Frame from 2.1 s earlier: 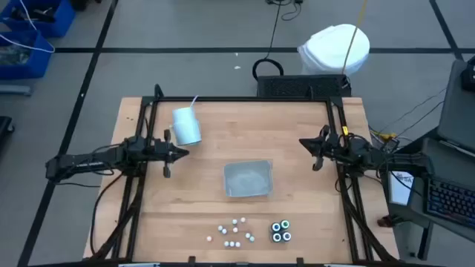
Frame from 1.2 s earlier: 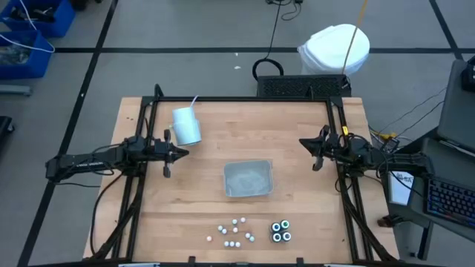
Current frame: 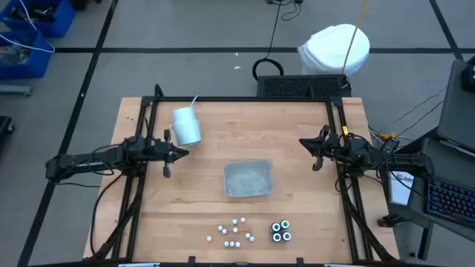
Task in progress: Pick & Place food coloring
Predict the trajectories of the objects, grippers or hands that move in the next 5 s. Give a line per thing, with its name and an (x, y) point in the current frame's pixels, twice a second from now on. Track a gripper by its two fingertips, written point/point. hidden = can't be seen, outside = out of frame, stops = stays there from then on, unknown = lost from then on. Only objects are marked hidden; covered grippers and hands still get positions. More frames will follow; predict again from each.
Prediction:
robot's left gripper: (190, 152)/(190, 153) (190, 152)/(190, 153) (190, 152)/(190, 153) (190, 152)/(190, 153) (190, 152)/(190, 153) (190, 152)/(190, 153) (190, 152)/(190, 153) (190, 152)/(190, 153) (190, 148)/(190, 149) (189, 143)/(189, 145) (189, 142)/(189, 143)
robot's right gripper: (298, 142)/(298, 142) (298, 142)/(298, 142) (298, 142)/(298, 142) (298, 142)/(298, 142) (298, 142)/(298, 142) (298, 142)/(298, 142) (298, 142)/(298, 142) (298, 142)/(298, 142) (298, 142)/(298, 142) (307, 139)/(307, 139) (285, 163)/(285, 163)

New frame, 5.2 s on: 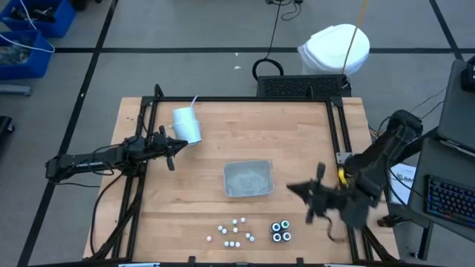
robot's right gripper: (288, 187)/(288, 187) (299, 219)/(299, 219) (296, 236)/(296, 230) (294, 241)/(293, 230) (291, 240)/(289, 228) (289, 245)/(286, 234) (286, 244)/(284, 233) (287, 246)/(284, 235) (288, 242)/(287, 230) stops

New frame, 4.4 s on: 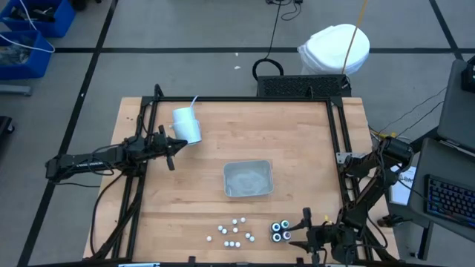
purple food coloring bottle: (286, 235) (286, 235) (286, 236) (287, 238) (290, 226) (285, 184) (255, 164) (234, 164) (228, 170) stops
robot's right gripper: (288, 243)/(287, 231) (285, 239)/(284, 228) (286, 241)/(284, 233) (286, 244)/(285, 237) (292, 237)/(291, 229) (289, 182)/(291, 174) (257, 157)/(260, 150) (229, 167)/(231, 160) (225, 172)/(227, 167) (227, 170)/(229, 165) (231, 168)/(233, 163)

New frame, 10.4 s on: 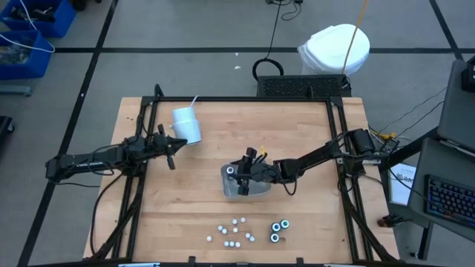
robot's left gripper: (188, 140)/(188, 142) (188, 140)/(188, 142) (188, 140)/(188, 142) (188, 140)/(188, 142) (188, 140)/(188, 142) (188, 141)/(188, 142) (188, 141)/(188, 142) (188, 140)/(188, 141) (188, 141)/(188, 142) (234, 183)/(233, 185) (269, 217)/(269, 220)
robot's right gripper: (228, 173)/(230, 164) (227, 174)/(228, 169) (225, 173)/(226, 168) (226, 173)/(226, 168) (224, 175)/(226, 165) (230, 173)/(232, 160) (269, 156)/(269, 151) (283, 155)/(283, 155) (284, 155)/(284, 155) (283, 158)/(283, 158) (283, 159)/(283, 159)

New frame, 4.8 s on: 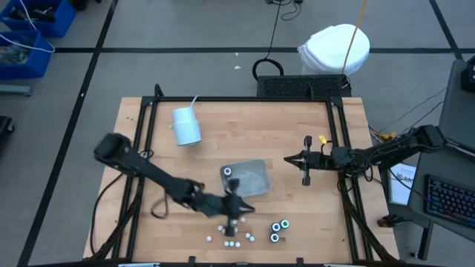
robot's left gripper: (258, 211)/(258, 212) (274, 220)/(275, 231) (272, 226)/(274, 245) (273, 231)/(273, 250) (273, 227)/(274, 246) (272, 228)/(273, 246) (239, 190)/(244, 210) (212, 188)/(212, 193) (204, 181)/(204, 181) (189, 175)/(189, 175) (191, 163)/(191, 165)
robot's right gripper: (283, 158)/(283, 158) (283, 160)/(283, 160) (283, 159)/(283, 159) (283, 158)/(283, 158) (283, 159)/(283, 159) (283, 159)/(283, 159) (283, 159)/(283, 159) (283, 159)/(283, 159) (283, 159)/(283, 159) (284, 167)/(284, 167) (284, 177)/(284, 177)

